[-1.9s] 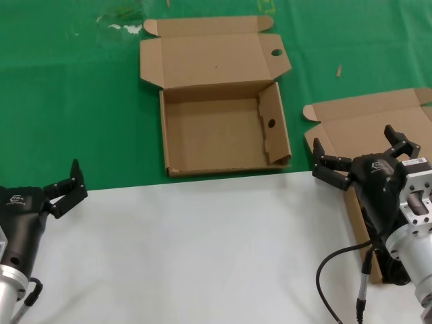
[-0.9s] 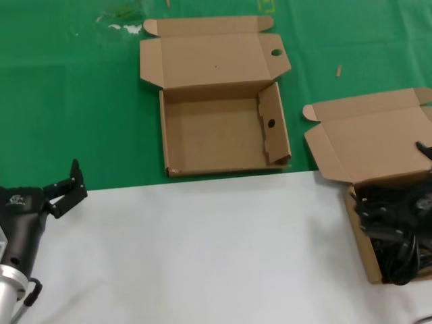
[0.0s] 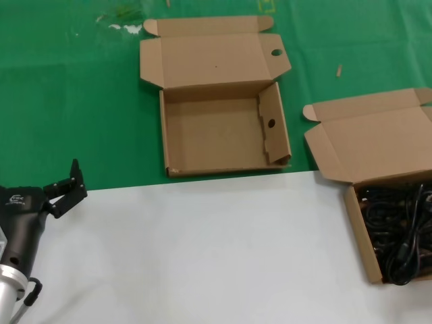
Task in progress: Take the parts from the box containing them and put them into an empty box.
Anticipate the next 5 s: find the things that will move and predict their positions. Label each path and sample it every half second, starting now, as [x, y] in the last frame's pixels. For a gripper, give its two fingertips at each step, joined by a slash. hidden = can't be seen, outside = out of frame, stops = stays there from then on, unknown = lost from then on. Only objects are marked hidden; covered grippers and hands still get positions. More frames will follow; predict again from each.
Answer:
bundled black power cord: [408, 238] [408, 238] [408, 238] [406, 234] [408, 226] [417, 213] [370, 175] [260, 127] [211, 125] [207, 129] [203, 132]
right gripper: [413, 250]/[408, 191] [414, 253]/[402, 192] [412, 246]/[402, 199] [408, 233]/[405, 207] [409, 222]/[412, 209] [417, 214]/[420, 201] [369, 182]/[374, 167] [259, 137]/[265, 122] [215, 137]/[217, 118] [218, 141]/[217, 111] [222, 145]/[218, 105]

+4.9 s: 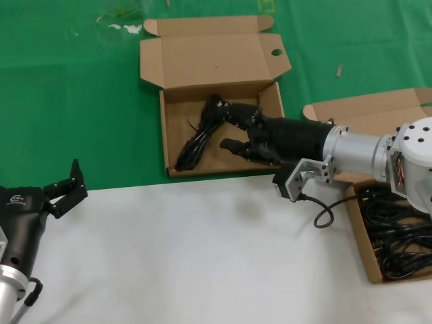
right gripper: [221, 144]/[217, 106] [227, 149]/[220, 104] [234, 155]/[223, 101] [235, 156]/[223, 101] [235, 156]/[223, 101] [234, 157]/[222, 100] [234, 158]/[227, 99] [241, 158]/[255, 96] [262, 153]/[298, 103] [283, 148]/[340, 109] [309, 143]/[378, 120]

